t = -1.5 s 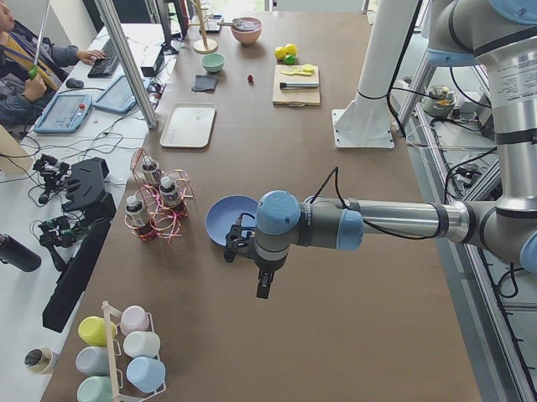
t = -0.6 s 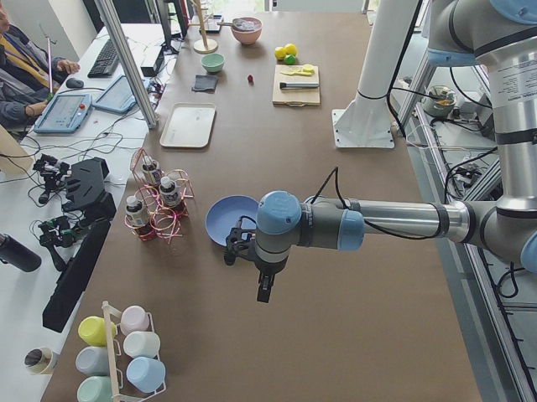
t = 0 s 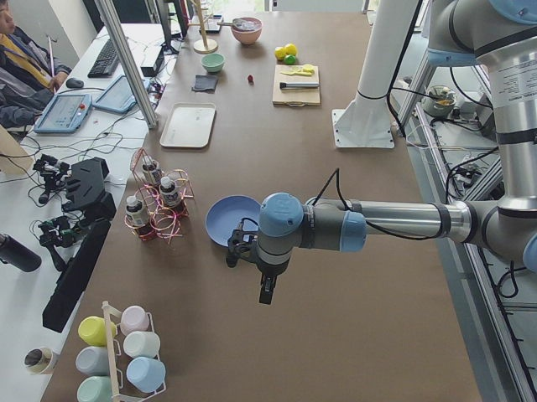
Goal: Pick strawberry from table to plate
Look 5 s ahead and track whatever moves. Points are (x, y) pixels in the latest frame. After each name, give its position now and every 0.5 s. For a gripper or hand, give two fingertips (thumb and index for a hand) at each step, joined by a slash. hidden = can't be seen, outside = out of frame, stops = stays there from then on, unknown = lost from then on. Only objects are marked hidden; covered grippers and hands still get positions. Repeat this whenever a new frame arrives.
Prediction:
blue plate: (234, 221) (234, 221) (234, 221) (234, 221) (234, 221) (234, 221) (234, 221) (235, 219) (237, 211) (233, 185) (233, 156)
hand on the left: outside outside outside (16, 22)/(23, 29) (14, 22)/(21, 29) (13, 22)/(20, 29) (38, 59)/(44, 64) (39, 59)/(45, 63) (17, 27)/(24, 32) (9, 25)/(14, 30) (3, 23)/(7, 28)
robot's left gripper: (265, 298)/(271, 267) (266, 298)/(271, 267) (259, 294)/(265, 263) (238, 274)/(245, 246) (226, 255)/(233, 230) (218, 250)/(226, 228) (220, 252)/(227, 231) (223, 250)/(228, 234) (226, 242)/(227, 241) (224, 231)/(224, 230) (227, 178)/(227, 178)

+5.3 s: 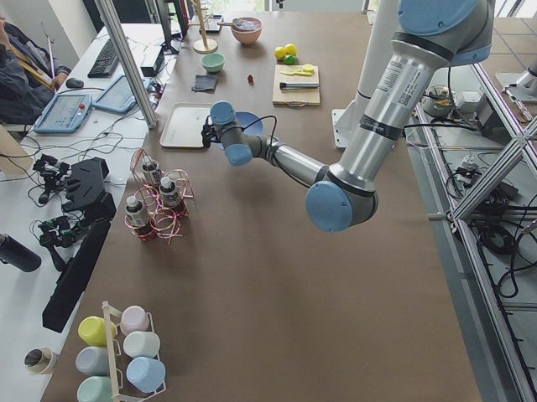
blue plate: (238, 131) (253, 122) (260, 120) stops
red strawberry: (250, 79) (250, 79) (250, 79) (250, 79) (250, 79) (250, 79) (250, 79) (250, 78) (249, 77) (253, 87) (257, 99)
hand on the left: (2, 23)/(5, 28) (5, 22)/(10, 27) (35, 50)/(41, 54) (58, 77)/(64, 79) (56, 81)/(62, 83) (55, 84)/(60, 87) (55, 85)/(60, 87) (55, 85)/(60, 87) (55, 85)/(60, 87) (48, 78)/(58, 86) (44, 76)/(54, 85)
hand on the right: (54, 81)/(55, 89) (54, 81)/(55, 89) (55, 80)/(57, 86) (55, 79)/(58, 84) (54, 79)/(56, 84) (54, 79)/(55, 84) (54, 79)/(55, 84) (54, 79)/(55, 84) (54, 79)/(55, 84) (45, 54)/(42, 59) (33, 41)/(27, 44)
robot's left gripper: (237, 154)/(237, 153) (253, 138)/(253, 137) (259, 139)/(259, 138) (258, 142)/(258, 138) (255, 146)/(255, 130) (258, 159)/(259, 140) (257, 172)/(259, 152) (257, 173)/(260, 153) (257, 173)/(259, 153) (262, 185)/(264, 164) (262, 212)/(266, 190)
robot's right gripper: (279, 8)/(276, 4) (279, 9)/(276, 4) (278, 9)/(275, 4) (276, 10)/(273, 5) (260, 21)/(258, 16) (254, 47)/(252, 40) (248, 76)/(247, 69) (248, 83)/(247, 76) (247, 81)/(247, 78) (249, 87)/(249, 84) (261, 112)/(261, 109)

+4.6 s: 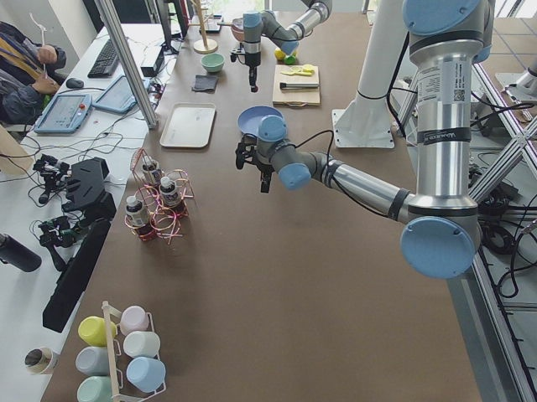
red strawberry: (254, 89) (258, 102) (262, 115) (264, 121) stops
hand on the left: (47, 76)/(57, 85) (43, 76)/(53, 84) (40, 76)/(48, 83) (38, 75)/(46, 83) (40, 76)/(48, 83) (46, 79)/(54, 84) (50, 81)/(57, 85) stops
hand on the right: (43, 48)/(39, 53) (30, 39)/(24, 42) (18, 30)/(9, 31) (12, 26)/(2, 26) (19, 35)/(11, 36) (40, 58)/(36, 61) (53, 74)/(52, 79) (55, 78)/(56, 84) stops
robot's left gripper: (264, 191)/(266, 170) (262, 216)/(266, 193) (261, 221)/(265, 199) (260, 223)/(264, 200) (260, 223)/(264, 200) (255, 227)/(260, 202) (237, 246)/(248, 220) (229, 264)/(241, 236) (243, 282)/(254, 252) (249, 286)/(258, 256) (248, 284)/(258, 254)
robot's right gripper: (252, 92)/(252, 89) (261, 116)/(262, 113) (262, 123)/(263, 119) (261, 124)/(262, 121) (259, 123)/(261, 115) (253, 81)/(254, 72) (250, 39)/(248, 31) (254, 9)/(250, 2) outside stops

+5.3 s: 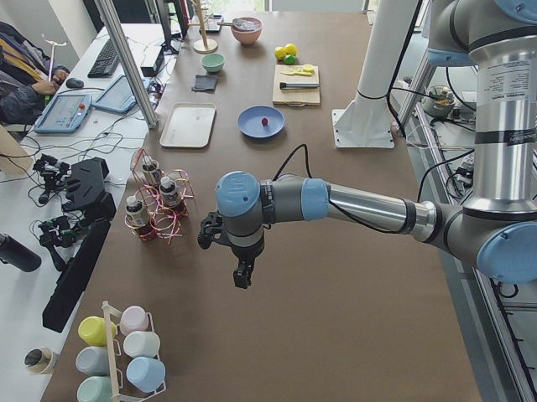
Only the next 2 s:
hand on the right: (55, 75)/(56, 82) (82, 59)/(87, 54) (93, 53)/(100, 44) (94, 54)/(102, 46) (95, 54)/(103, 47)

